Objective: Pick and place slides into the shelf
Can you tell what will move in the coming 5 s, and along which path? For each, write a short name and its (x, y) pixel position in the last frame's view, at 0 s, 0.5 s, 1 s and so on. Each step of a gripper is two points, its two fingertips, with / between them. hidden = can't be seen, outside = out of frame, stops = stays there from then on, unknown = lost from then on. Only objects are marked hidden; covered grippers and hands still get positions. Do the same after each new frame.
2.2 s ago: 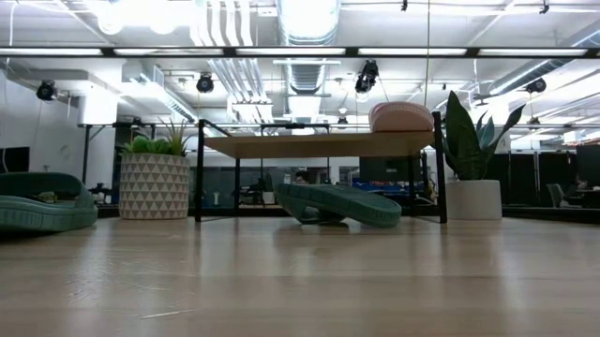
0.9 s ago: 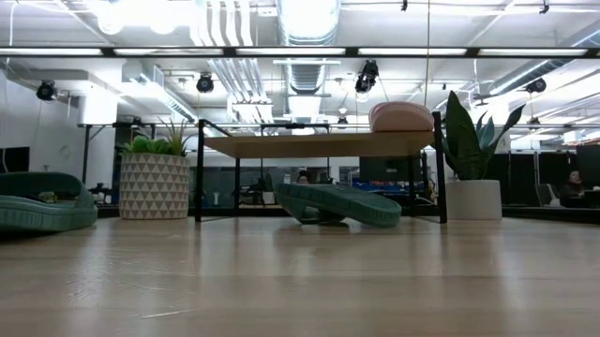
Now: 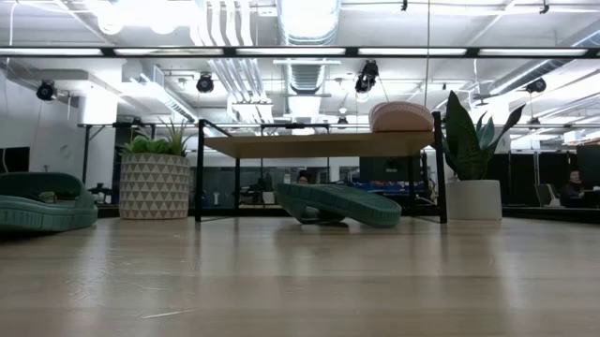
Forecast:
pink slide sandal: hidden hidden hidden hidden (310, 21) (306, 68) (318, 103) (326, 113) (331, 116) (339, 118) (341, 121)
robot's left gripper: outside outside outside outside outside (303, 47)/(304, 49) (319, 90)/(319, 92) (332, 106)/(332, 107) (338, 108)/(338, 109) (354, 110)/(357, 120) (354, 100)/(362, 131)

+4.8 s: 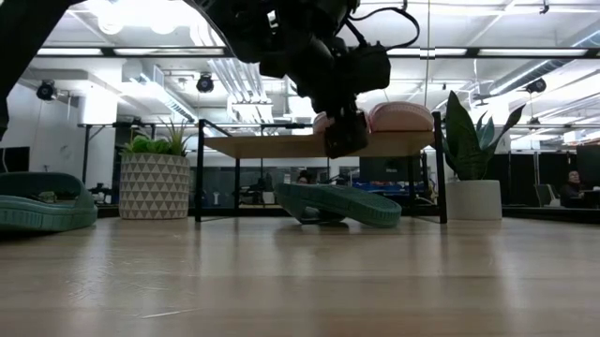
robot's left gripper: (352, 105)/(358, 128) (359, 78)/(366, 113) (332, 4)/(334, 6) outside (164, 73)/(155, 67) (115, 116)/(98, 127) (33, 144)/(14, 170) (29, 164)/(10, 195) (52, 165)/(38, 197) (45, 170)/(29, 202) (41, 175)/(29, 200)

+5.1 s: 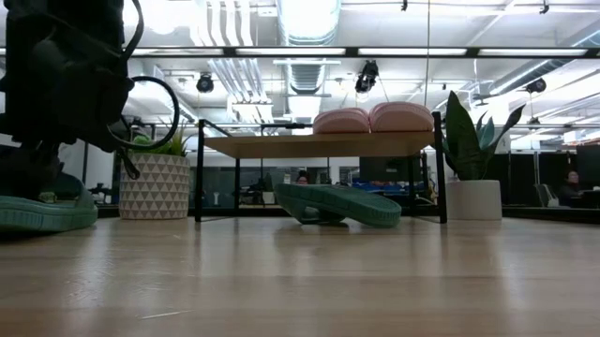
green slide sandal: (39, 203) (39, 203) (40, 198) (66, 152) (106, 115) (126, 113) (146, 112) (171, 107) (203, 98) (236, 89) (248, 95)
robot's left gripper: (41, 176)/(29, 199) (37, 183)/(33, 193) (39, 186)/(38, 186) (108, 157)/(108, 157) (151, 128)/(151, 128) (160, 123)/(160, 123) (175, 112)/(175, 112) (214, 92)/(214, 92) (236, 64)/(236, 64) (241, 75)/(241, 75) (252, 75)/(252, 75)

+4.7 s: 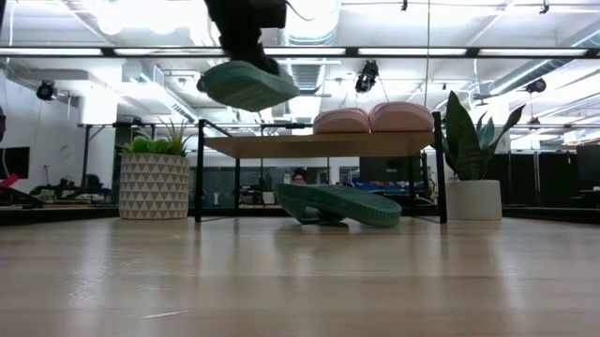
green slide sandal: (249, 85) (247, 102) (245, 116) (242, 124) stops
robot's left gripper: (255, 72)/(255, 72) (247, 83)/(247, 83) (247, 112)/(247, 112) (247, 116)/(247, 116) (247, 117)/(247, 117) (253, 116)/(254, 124) (250, 109)/(250, 121) (270, 82)/(271, 89) (288, 73)/(284, 80) (303, 100)/(298, 119) (326, 140)/(319, 166)

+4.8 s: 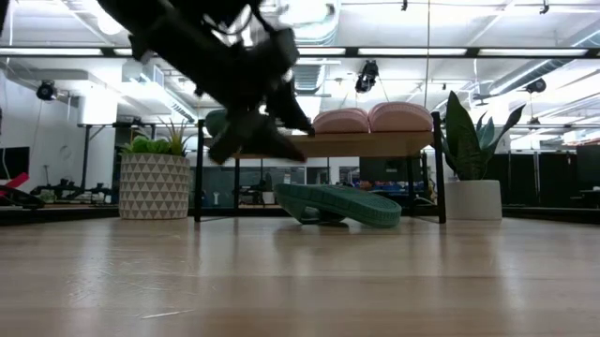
green slide sandal: (337, 204) (337, 204) (337, 204) (337, 204) (338, 203) (338, 198) (339, 194) (347, 169) (333, 76) (312, 31) (304, 10)
robot's left gripper: (314, 130)/(306, 153) (333, 166)/(321, 194) (331, 168)/(319, 203) (332, 170)/(321, 203) (344, 171)/(334, 204) (348, 172)/(340, 204) (352, 177)/(347, 197) (362, 156)/(360, 163) (343, 36)/(343, 37) outside outside

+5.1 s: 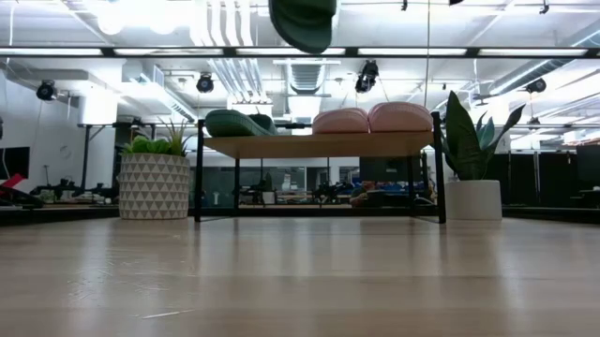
green slide sandal: (304, 7) (307, 12) (313, 13) (319, 13) (319, 14) (326, 19) (347, 15) (363, 4) (368, 3) (373, 1) (373, 0)

